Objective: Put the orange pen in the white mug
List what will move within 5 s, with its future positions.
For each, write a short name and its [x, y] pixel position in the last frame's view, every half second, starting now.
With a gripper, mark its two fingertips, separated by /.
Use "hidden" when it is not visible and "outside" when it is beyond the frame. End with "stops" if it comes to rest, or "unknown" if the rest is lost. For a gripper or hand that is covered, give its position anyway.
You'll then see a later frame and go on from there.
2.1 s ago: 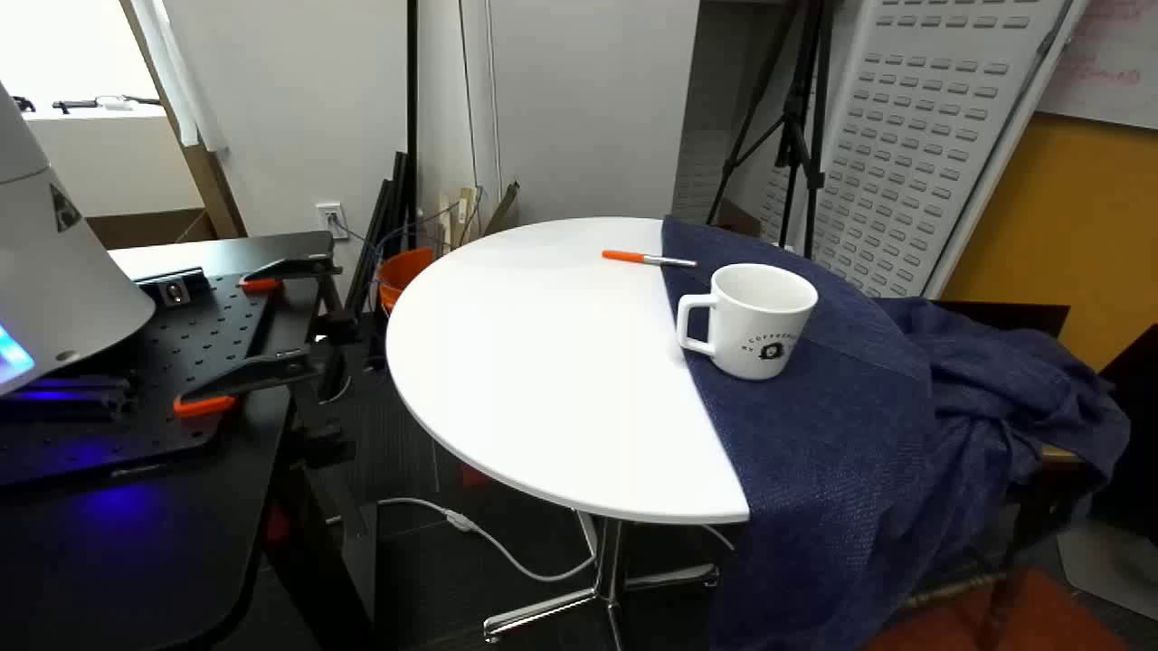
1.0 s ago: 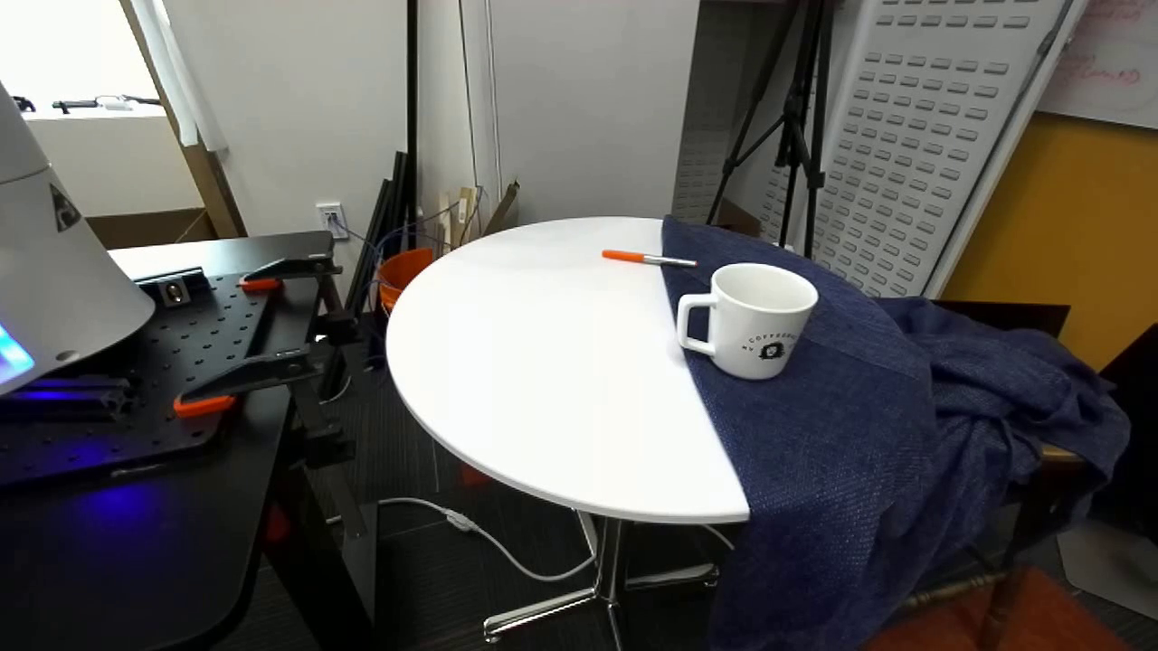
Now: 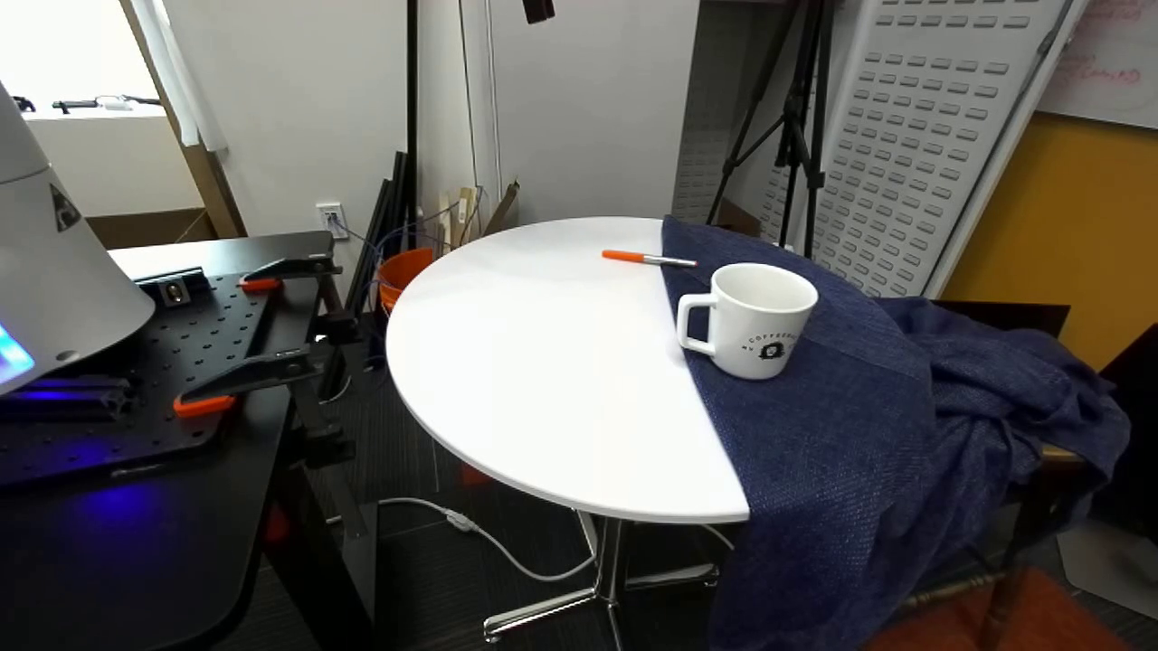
gripper: [542, 21]/[548, 17] [582, 72]/[585, 64] [603, 118]/[606, 107] [605, 153]/[607, 138] [606, 156]/[608, 141] [614, 174]/[621, 157] [628, 212]/[635, 189] [638, 238]/[645, 212] [643, 252]/[647, 233] [643, 257]/[649, 237] [642, 262]/[647, 246]

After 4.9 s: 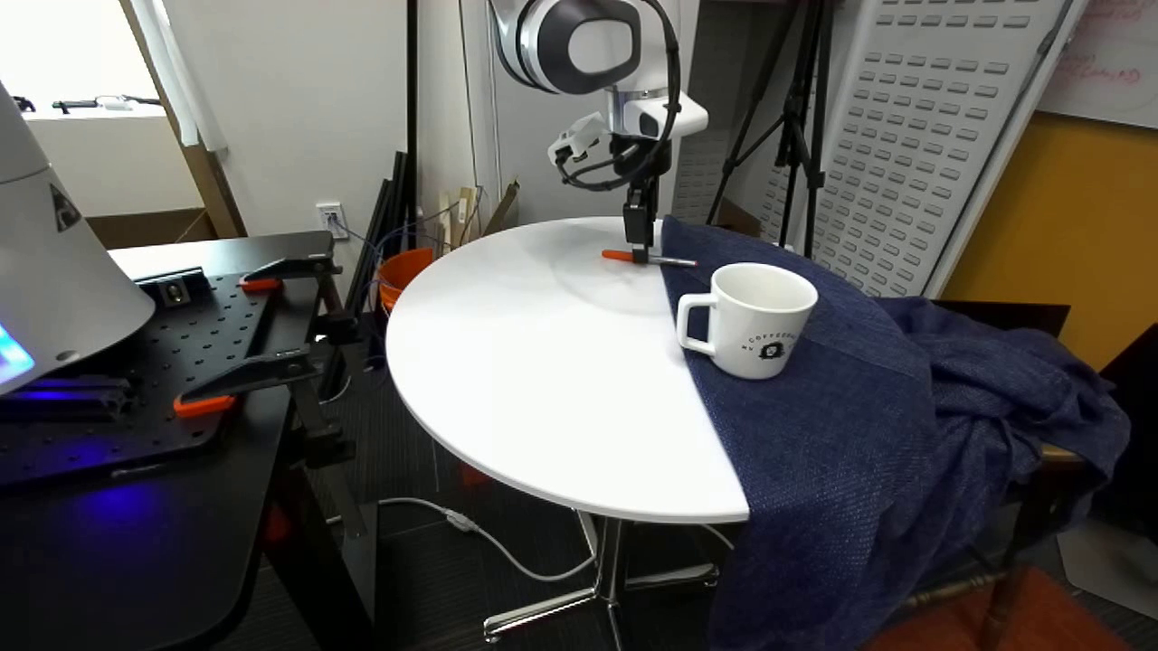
orange pen: [650, 259] [650, 258] [651, 257] [664, 243] [680, 227] [695, 204] [709, 164] [731, 122] [755, 87] [774, 92] [798, 118]
gripper: [642, 261]/[647, 245] [644, 258]/[645, 254] [645, 258]/[646, 254] [653, 248]/[654, 244] [671, 229]/[672, 225] [689, 208]/[690, 206] [698, 168]/[700, 167] [717, 127]/[720, 128] [737, 97]/[741, 99] [752, 104]/[758, 106] [771, 135]/[779, 136]

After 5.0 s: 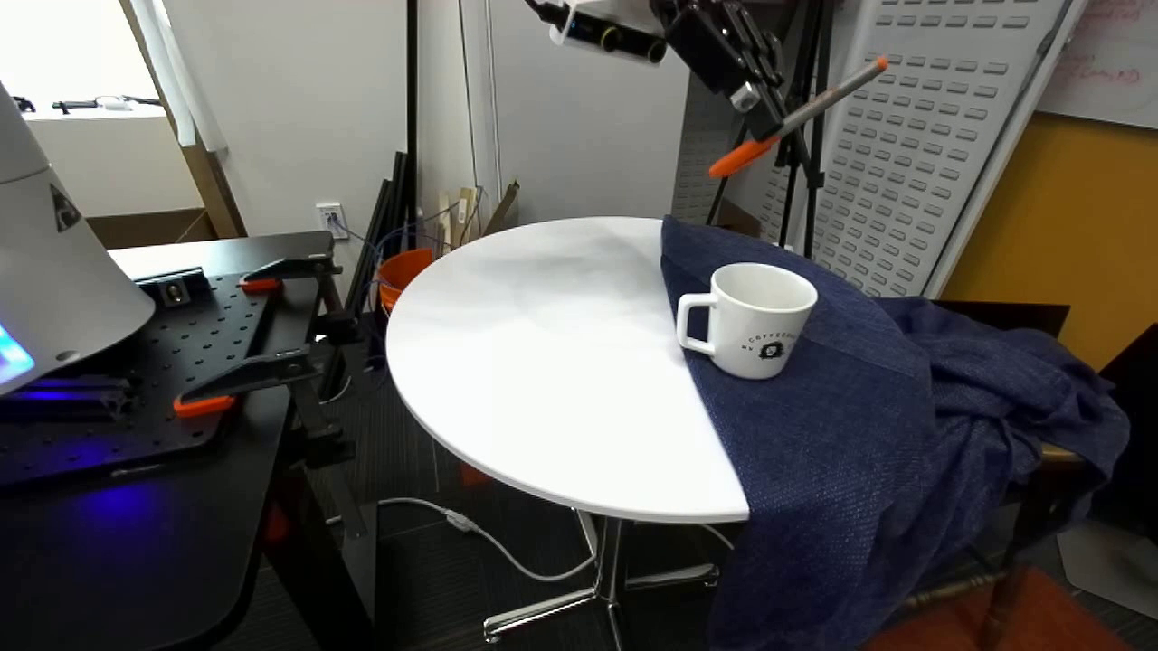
orange pen: [798, 118] [818, 165] [843, 194] [851, 239] [833, 262] [822, 269] [813, 275] [801, 290] [795, 300] stops
gripper: [771, 135]/[779, 136] [790, 182]/[798, 181] [818, 209]/[825, 208] [825, 252]/[832, 249] [810, 272]/[816, 270] [802, 277]/[807, 275] [790, 282]/[795, 279] [768, 290]/[791, 281] [755, 280]/[793, 267] [741, 266]/[785, 251] [735, 242]/[782, 227]

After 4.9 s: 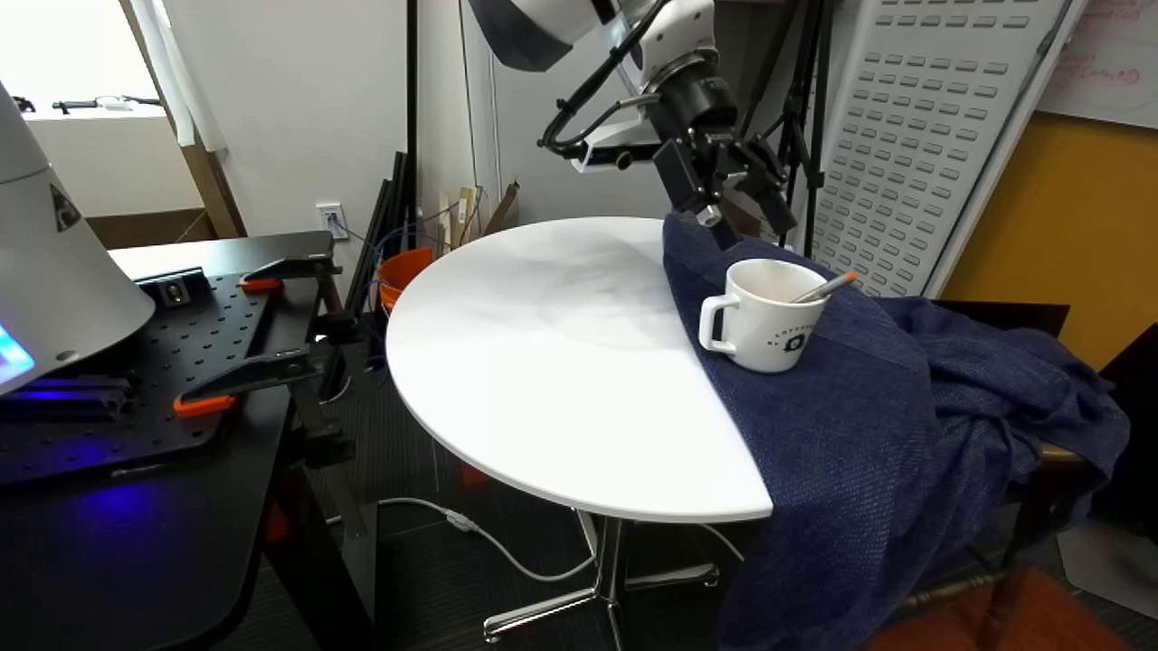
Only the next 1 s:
gripper: [735, 246]/[782, 231] [743, 227]/[779, 204] [744, 221]/[754, 190]

